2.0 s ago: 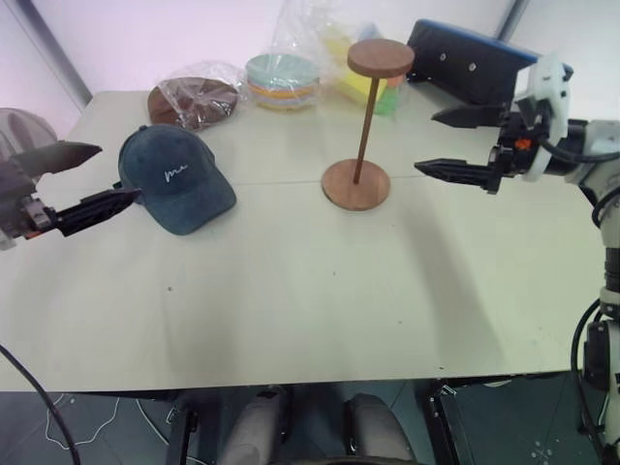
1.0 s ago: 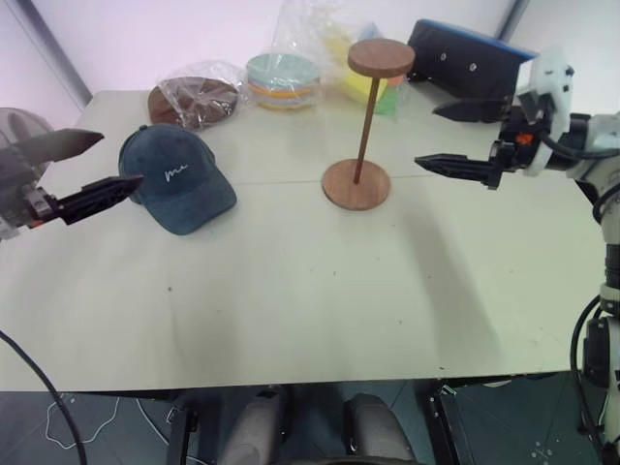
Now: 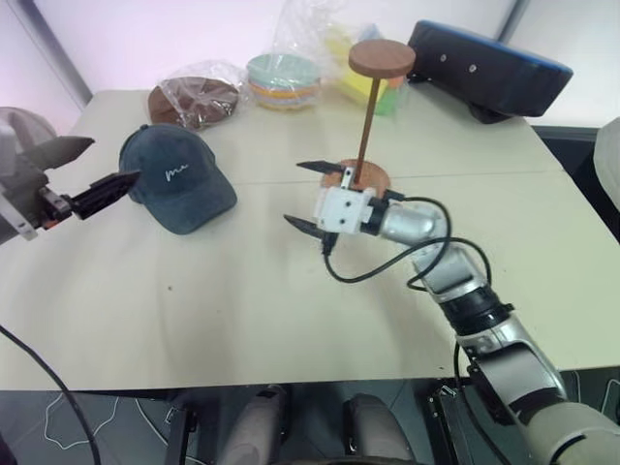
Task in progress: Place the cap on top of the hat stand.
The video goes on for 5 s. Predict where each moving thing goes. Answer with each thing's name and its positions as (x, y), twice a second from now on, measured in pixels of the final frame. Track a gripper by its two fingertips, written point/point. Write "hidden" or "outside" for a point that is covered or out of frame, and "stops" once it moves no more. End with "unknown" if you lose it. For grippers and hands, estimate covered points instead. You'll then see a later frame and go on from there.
dark blue baseball cap: (175, 177) (167, 179) (174, 178) (175, 177) (175, 177) (176, 177) (177, 176) (175, 174) (170, 171) (170, 157) (170, 175)
left gripper: (95, 140)/(140, 172) (100, 161)/(146, 195) (135, 196)/(171, 237) (157, 203)/(196, 237) (168, 200)/(202, 232) (173, 198)/(205, 230) (172, 193)/(204, 223) (174, 193)/(199, 217) (179, 200)/(184, 206) (174, 179)/(181, 184) (173, 188)/(180, 193)
right gripper: (295, 164)/(283, 215) (262, 144)/(241, 192) (336, 143)/(323, 185) (355, 169)/(347, 209) (361, 152)/(354, 193) (364, 144)/(356, 185) (368, 141)/(358, 182) (372, 139)/(360, 179) (376, 137)/(363, 177) (383, 129)/(370, 171) (386, 127)/(373, 170)

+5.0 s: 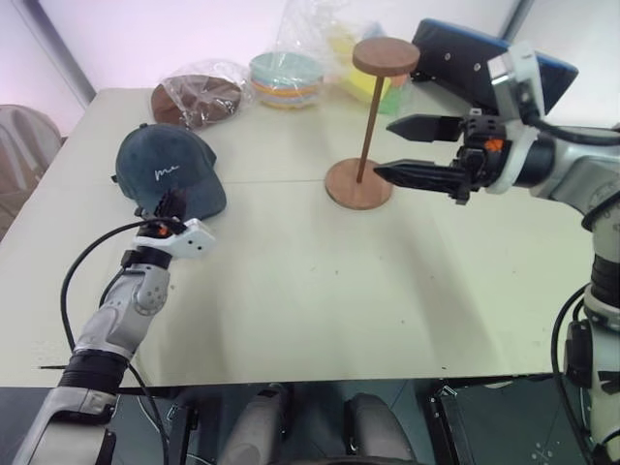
dark blue baseball cap: (170, 175) (167, 178) (169, 177) (170, 177) (170, 177) (172, 175) (173, 172) (173, 170) (177, 169) (183, 162) (228, 111)
left gripper: (173, 188)/(180, 193) (160, 215)/(174, 224) (133, 212)/(162, 236) (128, 212)/(160, 240) (141, 204)/(170, 233) (146, 201)/(169, 225) (151, 205)/(163, 218) (155, 208)/(159, 211) (157, 207)/(161, 210) (169, 200)/(172, 202) (203, 150)/(207, 153)
right gripper: (386, 127)/(373, 170) (386, 127)/(373, 170) (384, 127)/(372, 170) (382, 128)/(369, 171) (381, 128)/(367, 171) (382, 128)/(368, 171) (384, 128)/(369, 171) (385, 127)/(370, 171) (386, 126)/(370, 170) (386, 125)/(371, 170) (407, 123)/(390, 164)

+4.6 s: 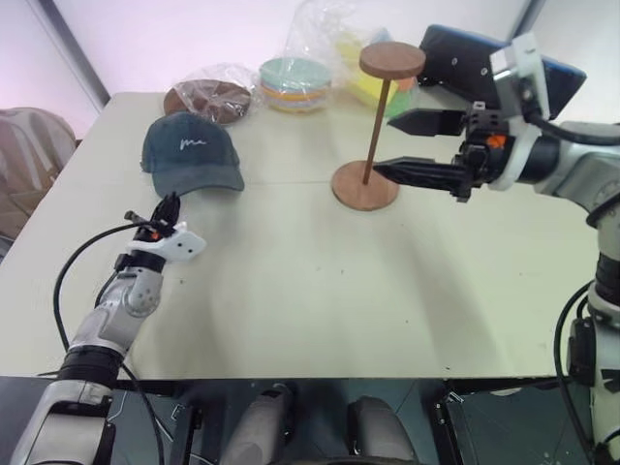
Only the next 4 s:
dark blue baseball cap: (191, 155) (237, 100) (284, 44) (332, 0) (385, 15) (411, 47) (403, 72) (389, 94) (381, 116)
left gripper: (173, 192)/(177, 195) (210, 139)/(215, 142) (247, 87)/(252, 90) (287, 45)/(292, 49) (337, 67)/(341, 71) (363, 107)/(367, 110) (358, 128)/(362, 132) (351, 149)/(359, 161) (355, 185)/(377, 223)
right gripper: (387, 122)/(372, 167) (412, 123)/(394, 164) (437, 124)/(417, 160) (457, 125)/(435, 158) (457, 125)/(434, 158) (478, 115)/(457, 145) (520, 94)/(504, 119) (515, 94)/(499, 120) (511, 97)/(494, 126)

